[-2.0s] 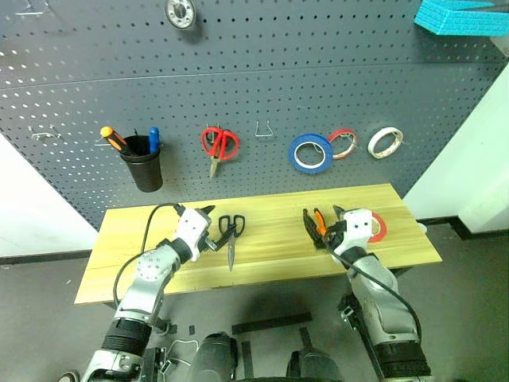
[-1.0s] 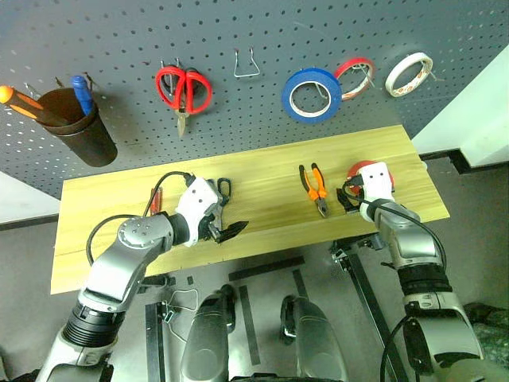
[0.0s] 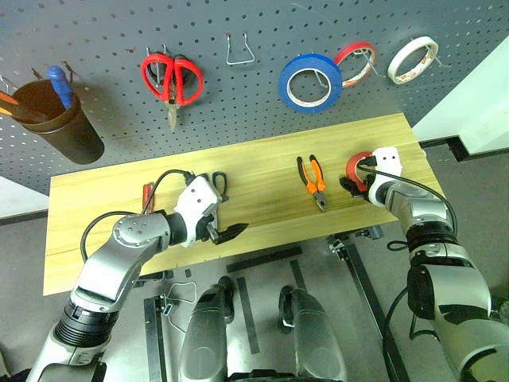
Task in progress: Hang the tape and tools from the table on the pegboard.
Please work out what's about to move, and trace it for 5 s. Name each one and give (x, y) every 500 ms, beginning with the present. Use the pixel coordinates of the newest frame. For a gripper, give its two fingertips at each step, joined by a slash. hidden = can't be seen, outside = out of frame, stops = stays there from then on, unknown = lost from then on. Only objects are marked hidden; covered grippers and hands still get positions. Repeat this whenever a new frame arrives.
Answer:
large red tape roll: (365, 169) (365, 169) (379, 172) (395, 175) (418, 147) (406, 91) (393, 97) (373, 106) (366, 102) (360, 98) (356, 95)
orange and black pliers: (313, 181) (313, 181) (315, 184) (316, 186) (316, 191) stops
blue-handled scissors: (214, 198) (214, 198) (216, 200) (218, 202) (218, 207) stops
red-handled screwdriver: (146, 216) (146, 216) hidden hidden hidden (159, 223) stops
blue tape roll: (310, 84) (310, 83) (312, 86) (315, 91) (314, 99) stops
left gripper: (229, 197)/(249, 224) (229, 192)/(249, 219) (235, 181)/(255, 209) (242, 168)/(262, 196) (247, 149)/(269, 179) (248, 140)/(270, 170) (246, 143)/(268, 174) (246, 142)/(268, 174) (244, 138)/(267, 169) (243, 133)/(267, 163) (241, 131)/(267, 162)
right gripper: (340, 178)/(363, 161) (342, 178)/(361, 163) (356, 179)/(369, 173) (370, 182)/(385, 178) (387, 153)/(404, 151) (376, 99)/(393, 97) (364, 104)/(380, 102) (348, 111)/(362, 110) (341, 106)/(361, 103) (338, 101)/(365, 97) (336, 107)/(366, 101)

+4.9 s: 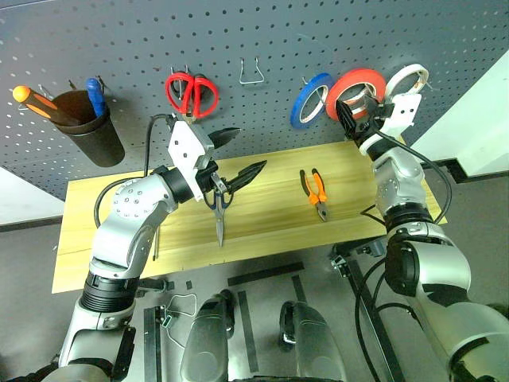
large red tape roll: (356, 95) (357, 95) (357, 93) (362, 82) (368, 73) (368, 72) (370, 72) (371, 72) stops
orange and black pliers: (315, 193) (316, 193) (314, 191) (316, 186) (319, 182) (318, 181) (318, 181) (317, 181) (319, 153) (316, 136) (321, 53)
blue-handled scissors: (219, 209) (220, 209) (219, 207) (218, 202) (218, 198) stops
red-handled screwdriver: (157, 223) (158, 223) (157, 221) (154, 216) (152, 213) stops
blue tape roll: (312, 101) (312, 102) (309, 99) (314, 89) (317, 80) stops
left gripper: (242, 129)/(267, 160) (240, 140)/(264, 172) (228, 153)/(254, 179) (220, 164)/(248, 191) (213, 173)/(243, 200) (215, 172)/(243, 198) (216, 170)/(243, 196) (217, 169)/(243, 193) (217, 165)/(243, 189) (221, 157)/(246, 182) (216, 146)/(243, 170)
right gripper: (336, 100)/(367, 95) (332, 134)/(360, 126) (298, 151)/(325, 142) (302, 166)/(322, 151) (305, 176)/(320, 157) (305, 179)/(320, 160) (308, 182)/(321, 166) (310, 182)/(322, 170) (308, 159)/(325, 146) (303, 148)/(329, 130) (299, 64)/(341, 33)

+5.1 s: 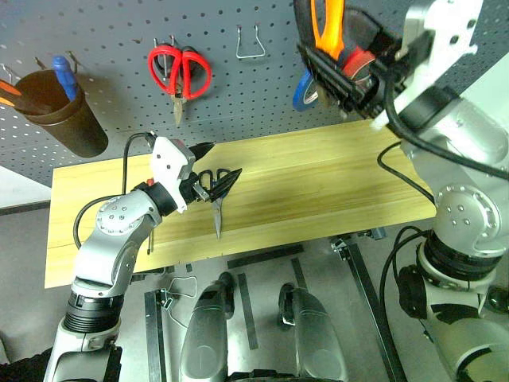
orange and black pliers: (322, 33) (310, 21) (309, 4) (310, 2) hidden hidden (258, 0) (254, 2) (250, 6) (248, 21) (248, 37)
left gripper: (215, 143)/(243, 168) (202, 134)/(234, 158) (195, 128)/(230, 152) (196, 129)/(231, 152) (196, 128)/(231, 151) (198, 119)/(233, 143) (196, 121)/(232, 143) (196, 119)/(233, 142) (192, 118)/(231, 142) (192, 118)/(231, 141) (201, 121)/(237, 146)
right gripper: (298, 44)/(344, 10) (284, 19)/(327, 4) (280, 0)/(323, 0) (286, 0)/(325, 0) (257, 0)/(292, 0) (243, 0)/(278, 0) (235, 0)/(270, 0) (231, 0)/(266, 0) (227, 0)/(264, 0) (220, 0)/(267, 0) (218, 1)/(274, 0)

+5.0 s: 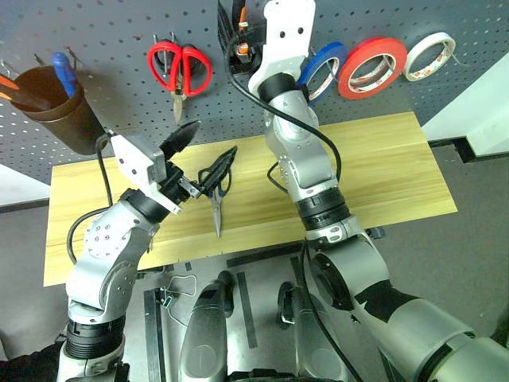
large red tape roll: (372, 68) (361, 87) (352, 101) (346, 107) (348, 107) (347, 107) (350, 104) (352, 103) (350, 103) (351, 103) (354, 102)
orange and black pliers: (248, 37) (254, 51) (253, 70) (252, 77) (254, 77) (254, 76) (256, 73) stops
blue-handled scissors: (216, 195) (216, 205) (217, 211) (218, 213) (219, 213) (219, 213) (220, 211) (220, 211) (223, 208) (224, 207) (227, 191)
red-handled screwdriver: (150, 210) hidden hidden (158, 225) (160, 224) stops
blue tape roll: (321, 75) hidden (305, 107) (304, 112) (306, 112) (305, 112) (308, 109) stops
left gripper: (201, 121)/(237, 146) (224, 122)/(256, 153) (219, 142)/(249, 168) (204, 189)/(233, 202) (196, 209)/(228, 213) (193, 214)/(227, 216) (195, 220)/(227, 222) (204, 220)/(234, 220) (218, 218)/(227, 218) (219, 217)/(224, 218) (222, 201)/(227, 203)
right gripper: (218, 1)/(274, 0) (249, 34)/(303, 13) (274, 141)/(312, 113) (284, 266)/(301, 228) (281, 243)/(304, 210) (278, 232)/(303, 201) (276, 233)/(302, 201) (275, 231)/(302, 200) (275, 228)/(302, 198) (274, 226)/(303, 195) (274, 222)/(303, 190)

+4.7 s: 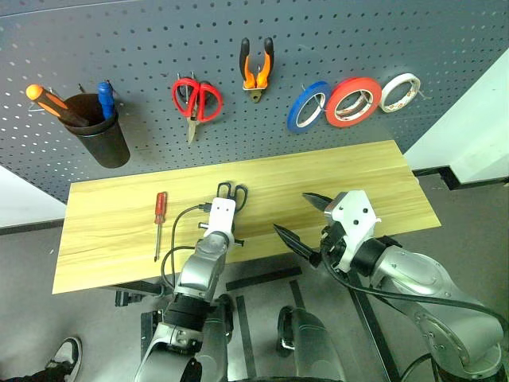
blue-handled scissors: (227, 208) (228, 180) (229, 153) (217, 113) (202, 108) (197, 112) (197, 112) (197, 111) (196, 107) (191, 114) (198, 116)
left gripper: (222, 216)/(227, 217) (221, 191)/(227, 193) (221, 167)/(227, 169) (208, 134)/(216, 136) (196, 131)/(203, 131) (190, 131)/(197, 132) (190, 131)/(196, 132) (191, 130)/(197, 131) (190, 125)/(197, 126) (184, 132)/(194, 133) (168, 146)/(195, 149)
right gripper: (273, 224)/(301, 193) (275, 220)/(303, 187) (278, 217)/(305, 181) (281, 190)/(311, 154) (282, 188)/(313, 152) (284, 188)/(315, 154) (286, 189)/(317, 156) (286, 191)/(317, 159) (287, 192)/(318, 160) (288, 194)/(319, 162) (288, 199)/(317, 166)

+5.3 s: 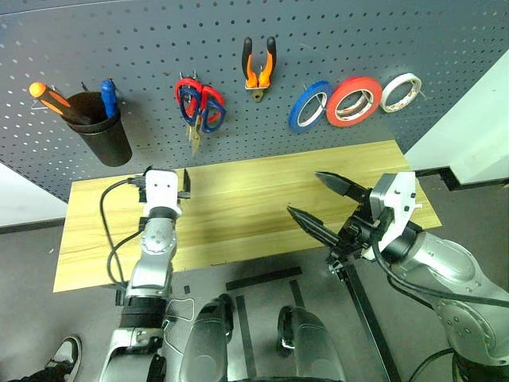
red-handled screwdriver: hidden (161, 221) (160, 221) (160, 219) (164, 219) (183, 207) (189, 167) (184, 121) (136, 87) (89, 54) (48, 40)
left gripper: (150, 166)/(185, 169) (118, 185)/(157, 185) (134, 204)/(167, 207) (142, 210)/(168, 212) (157, 211)/(169, 213) (180, 202)/(190, 205) (184, 164)/(198, 168) (173, 118)/(192, 122) (124, 79)/(147, 84) (74, 41)/(101, 46) (33, 28)/(62, 33)
right gripper: (287, 206)/(315, 172) (283, 214)/(309, 177) (283, 211)/(310, 173) (284, 209)/(311, 173) (284, 207)/(312, 172) (284, 204)/(311, 169) (285, 198)/(311, 163) (285, 193)/(310, 157) (284, 198)/(307, 162) (283, 203)/(303, 167) (284, 205)/(303, 168)

